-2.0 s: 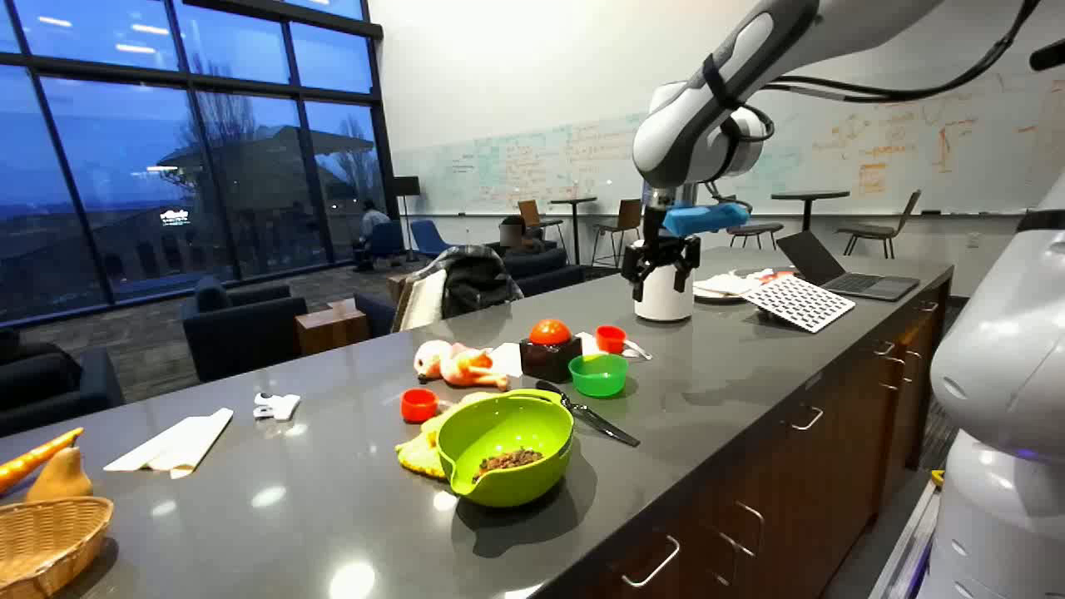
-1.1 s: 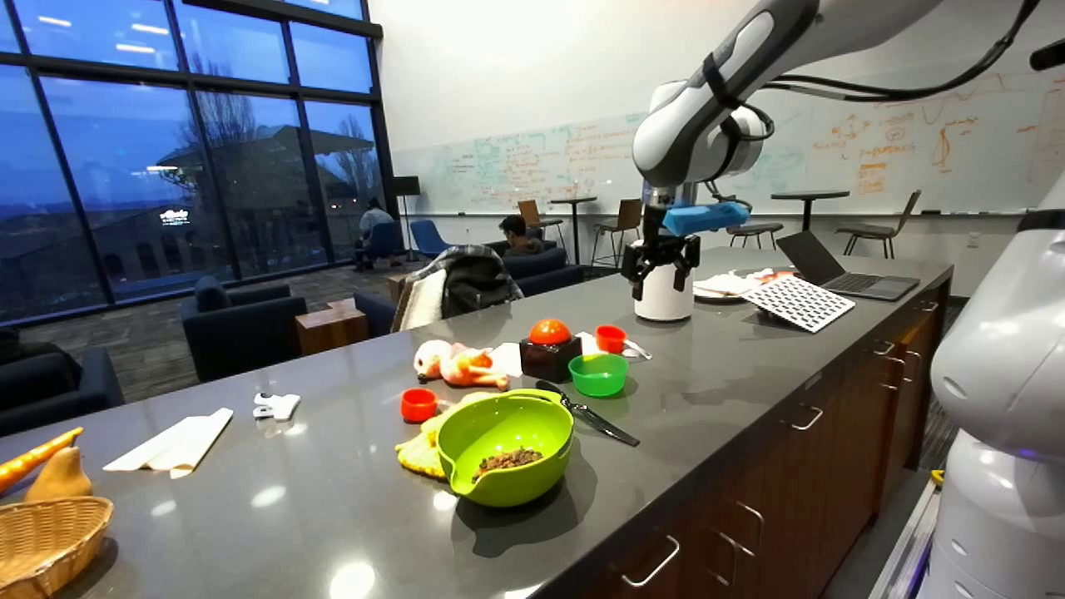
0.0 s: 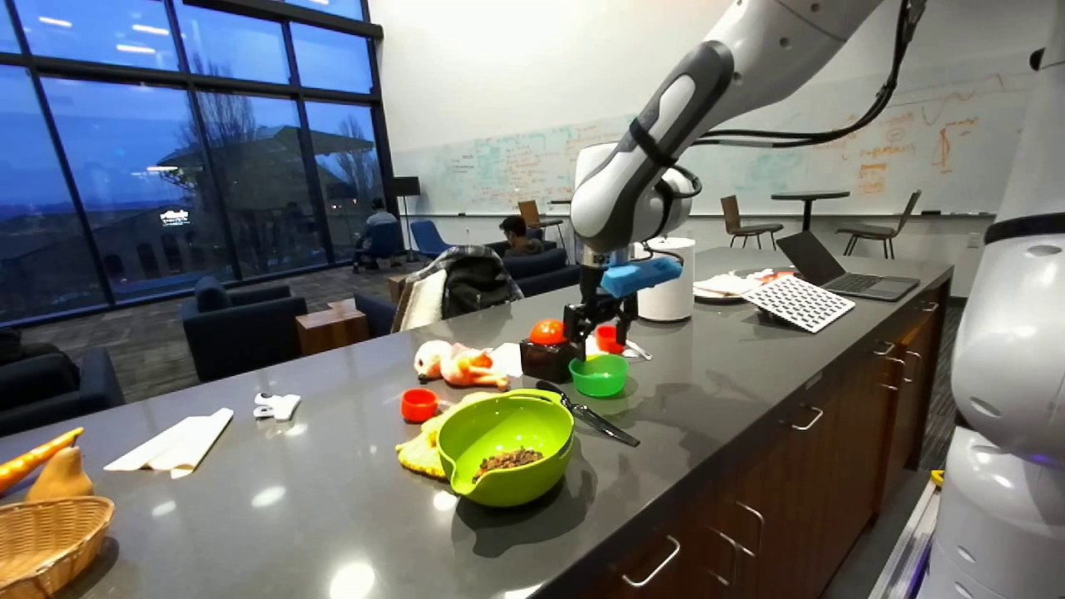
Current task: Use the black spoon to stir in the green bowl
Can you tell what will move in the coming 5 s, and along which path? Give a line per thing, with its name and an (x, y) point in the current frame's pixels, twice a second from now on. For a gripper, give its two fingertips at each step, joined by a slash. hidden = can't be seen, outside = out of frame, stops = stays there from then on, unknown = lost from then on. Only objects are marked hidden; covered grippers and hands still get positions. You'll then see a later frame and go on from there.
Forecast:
gripper: (619, 345)/(583, 359) (616, 375)/(576, 386) (611, 394)/(569, 403) (610, 407)/(570, 420) (609, 411)/(574, 428) (594, 395)/(565, 418) (587, 363)/(557, 386) (589, 360)/(557, 383) (609, 392)/(574, 415) (611, 413)/(574, 435) (608, 420)/(575, 442)

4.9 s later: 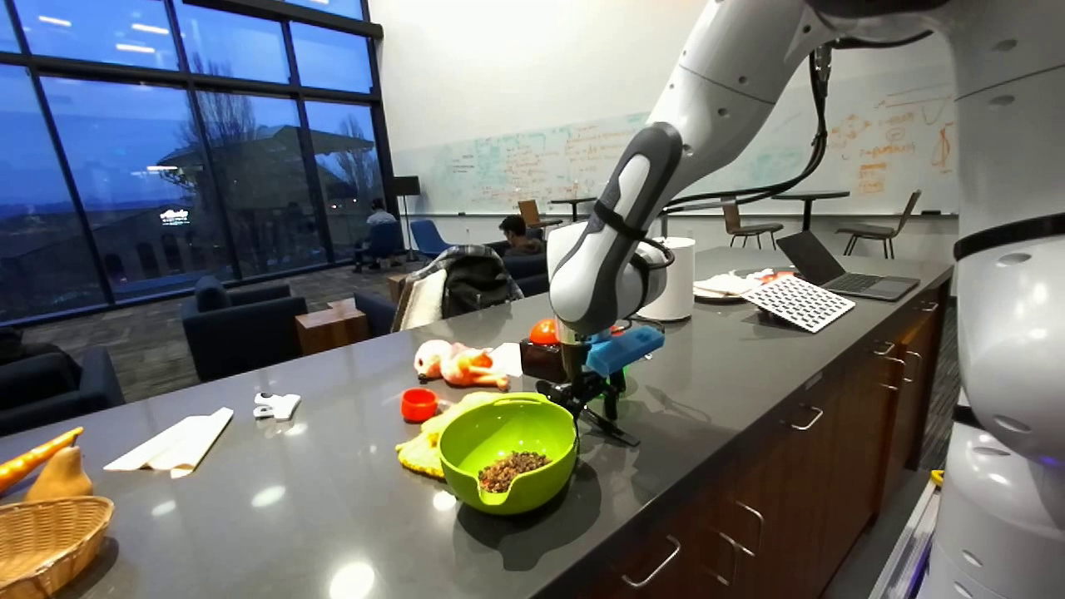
black spoon: (582, 413) (580, 414) (562, 411) (561, 400) (562, 369) (550, 331) (540, 314) (531, 349) (526, 389) (519, 418) (521, 453)
gripper: (609, 420)/(575, 442) (597, 425)/(574, 441) (578, 430)/(576, 432) (577, 421)/(576, 422) (583, 386)/(582, 387) (575, 340)/(573, 341) (565, 314)/(563, 314) (554, 351)/(552, 352) (549, 391)/(546, 391) (541, 409)/(539, 409) (539, 407)/(517, 407)

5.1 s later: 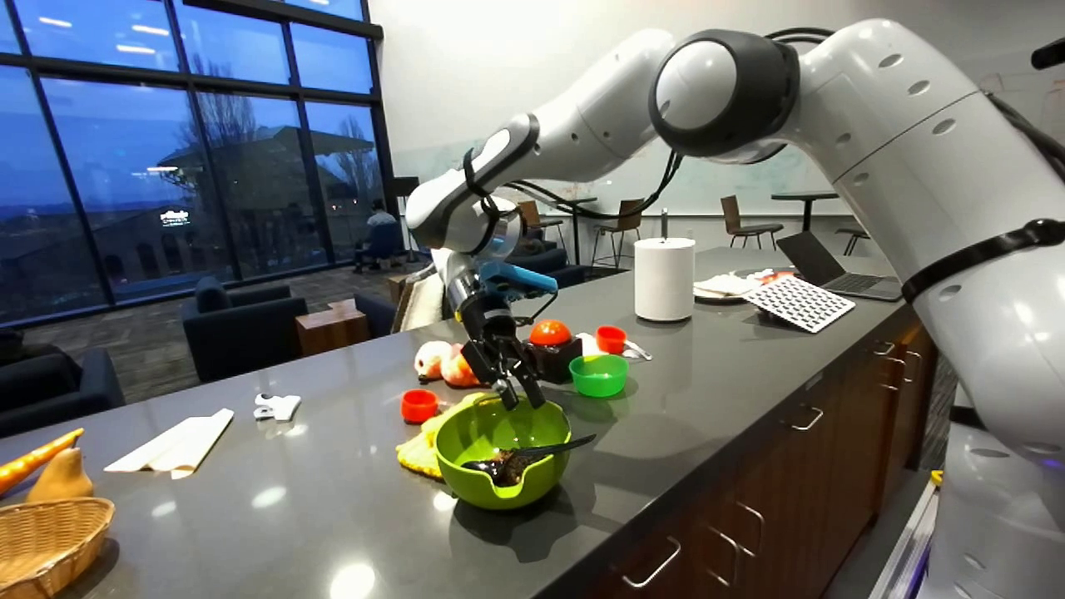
black spoon: (522, 458) (539, 438) stops
gripper: (539, 405)/(515, 406) (520, 401)/(481, 418) (518, 397)/(474, 416) (518, 385)/(472, 407) (563, 371)/(516, 400) (601, 376)/(554, 406) (598, 397)/(558, 420) (586, 396)/(559, 406) (591, 406)/(571, 410) (598, 425)/(579, 425) (597, 438)/(586, 438)

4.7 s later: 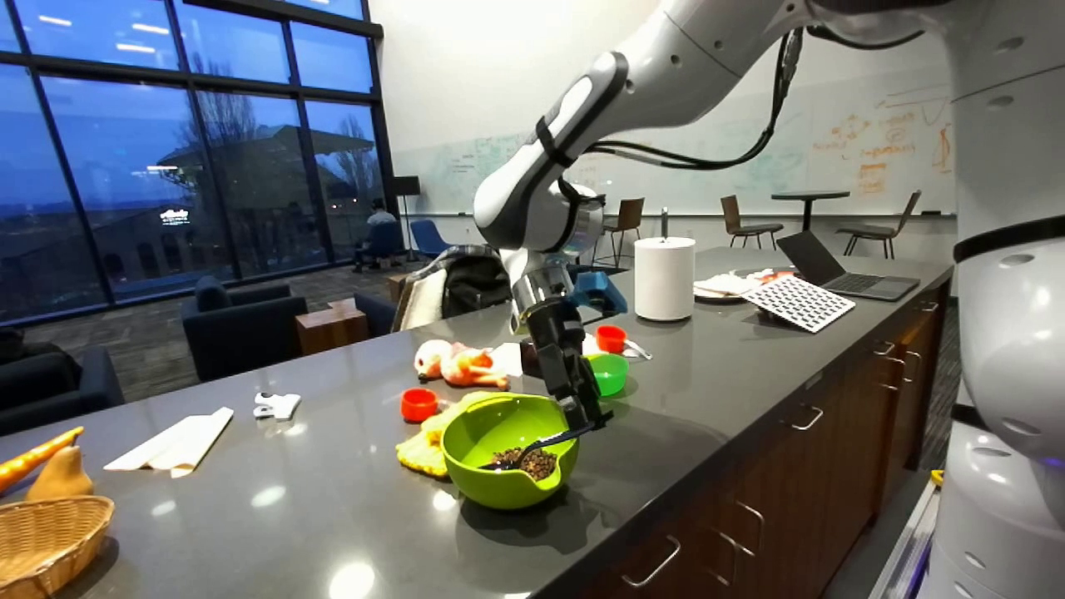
black spoon: (539, 444) (535, 444) (530, 437) (525, 421) (534, 419) (527, 421) (519, 421) (513, 414) (516, 407) (523, 399) (531, 399)
gripper: (598, 430)/(580, 429) (596, 439)/(588, 439) (594, 420)/(593, 420) (589, 388)/(588, 388) (586, 373)/(584, 373) (575, 377)/(573, 378) (551, 380)/(549, 381) (545, 370)/(544, 370) (547, 359)/(545, 359) (552, 353)/(550, 353) (560, 347)/(557, 347)

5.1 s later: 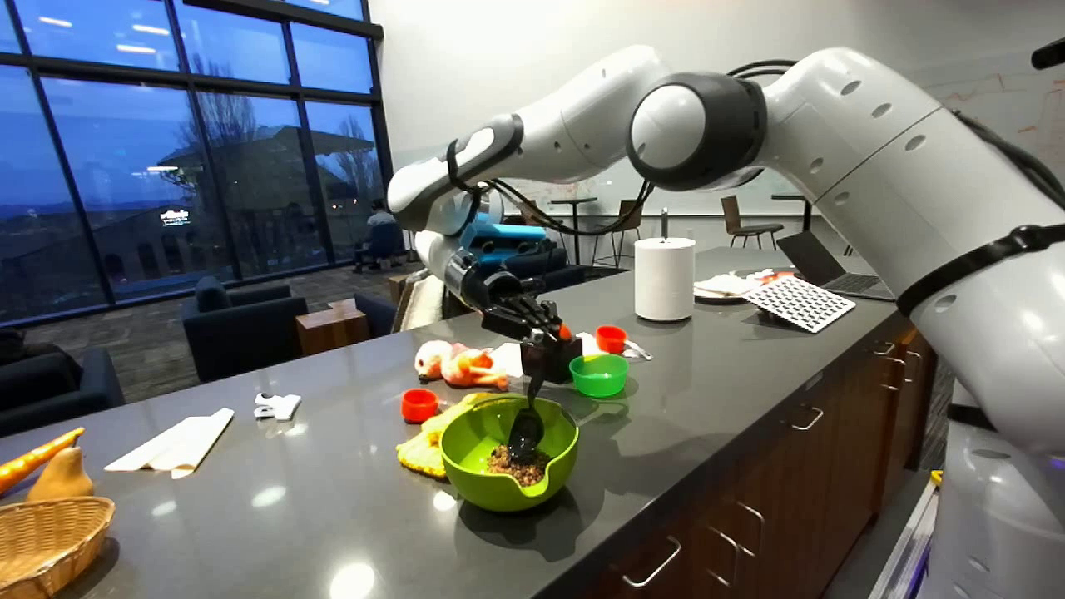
black spoon: (532, 399) (540, 414) (548, 429) (531, 429) (529, 423) (527, 418) (528, 417) (536, 424) (539, 430) (519, 434) (502, 436)
large lime green bowl with beans: (511, 453) (511, 453) (511, 453) (511, 453) (509, 455) (507, 458) (506, 459) (506, 459) (506, 459) (504, 460) (490, 462)
gripper: (561, 347)/(560, 347) (582, 366)/(580, 366) (582, 383)/(580, 384) (564, 382)/(562, 382) (549, 377)/(548, 378) (553, 371)/(552, 371) (557, 362)/(556, 363) (568, 378)/(566, 378) (572, 387)/(569, 387) (555, 389)/(554, 389) (544, 388)/(543, 389)

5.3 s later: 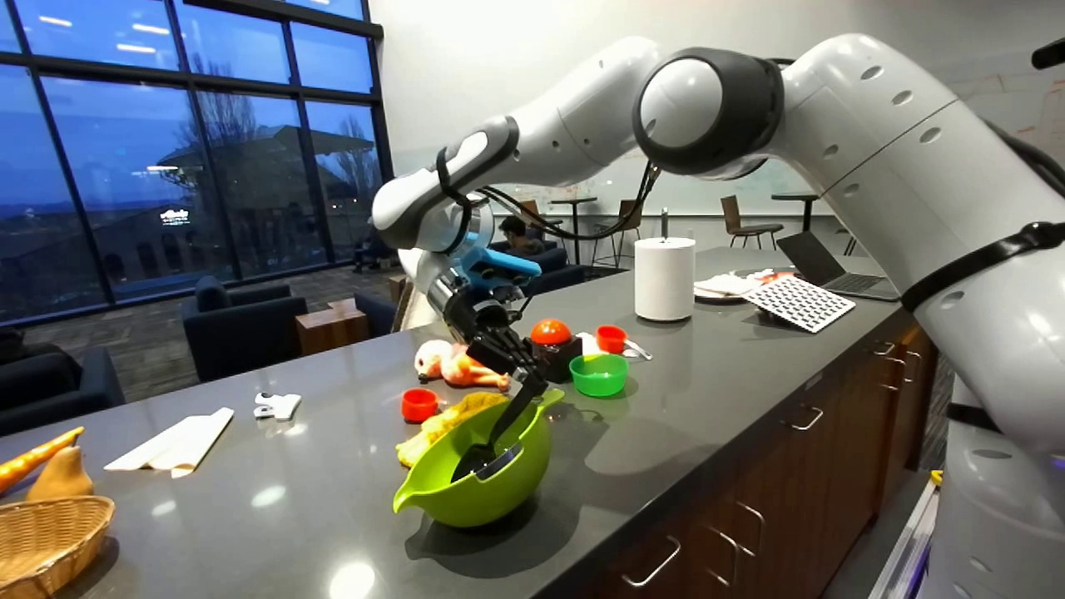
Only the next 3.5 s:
black spoon: (496, 436) (550, 439) (524, 450) (508, 453) stops
large lime green bowl with beans: (478, 463) (520, 461) (512, 468) stops
gripper: (543, 391)/(541, 391) (541, 396)/(531, 397) (538, 398)/(507, 401) (510, 402)/(477, 415) (475, 395)/(445, 415) (477, 363)/(444, 382) (520, 312)/(484, 328) (566, 269)/(529, 280)

